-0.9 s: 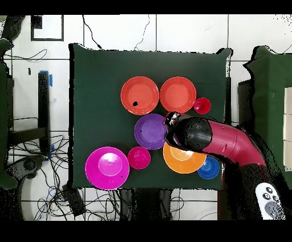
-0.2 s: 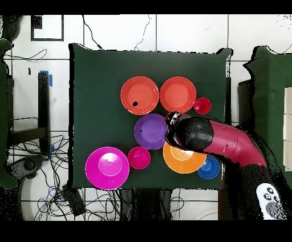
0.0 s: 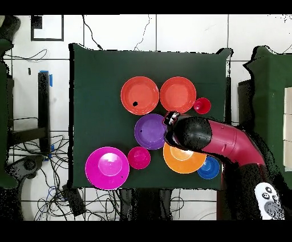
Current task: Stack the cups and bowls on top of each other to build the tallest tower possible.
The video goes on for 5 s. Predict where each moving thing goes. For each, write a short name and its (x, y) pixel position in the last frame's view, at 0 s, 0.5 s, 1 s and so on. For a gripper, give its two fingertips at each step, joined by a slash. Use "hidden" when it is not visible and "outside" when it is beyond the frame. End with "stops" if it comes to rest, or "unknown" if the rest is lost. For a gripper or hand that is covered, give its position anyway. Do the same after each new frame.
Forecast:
gripper: (175, 118)/(183, 123) (166, 117)/(175, 122) (153, 117)/(163, 121) (139, 117)/(149, 121) (128, 119)/(136, 124) (123, 122)/(131, 128) (119, 128)/(126, 135) (114, 129)/(118, 137) (114, 123)/(117, 132) (114, 118)/(117, 127) (113, 120)/(115, 129)

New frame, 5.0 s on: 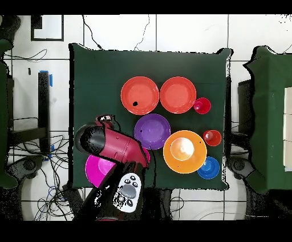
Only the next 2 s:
gripper: (113, 120)/(115, 129) (111, 123)/(113, 132) (109, 127)/(110, 135) (105, 128)/(107, 137) (105, 132)/(106, 141)

